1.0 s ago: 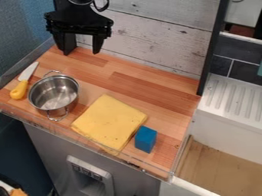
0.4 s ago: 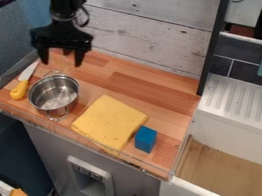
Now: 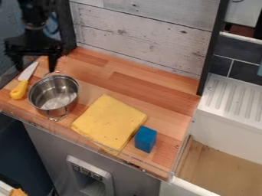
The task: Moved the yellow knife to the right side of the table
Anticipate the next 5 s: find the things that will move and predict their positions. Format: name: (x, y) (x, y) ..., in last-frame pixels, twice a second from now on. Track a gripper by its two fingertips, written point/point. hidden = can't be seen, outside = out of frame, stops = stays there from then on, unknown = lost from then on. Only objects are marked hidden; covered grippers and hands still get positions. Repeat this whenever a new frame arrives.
yellow-handled knife: (24, 81) (24, 81) (25, 81) (25, 80) (27, 70) (28, 61) (30, 52) (95, 63) (147, 76) (164, 92) (168, 97)
black robot gripper: (20, 70)/(52, 72) (8, 81)/(39, 79) (11, 92)/(40, 84) (13, 90)/(41, 83) (17, 81)/(41, 75) (21, 71)/(42, 68) (25, 62)/(42, 60) (88, 71)/(104, 71) (138, 83)/(154, 85) (155, 99)/(170, 102) (158, 105)/(176, 108)

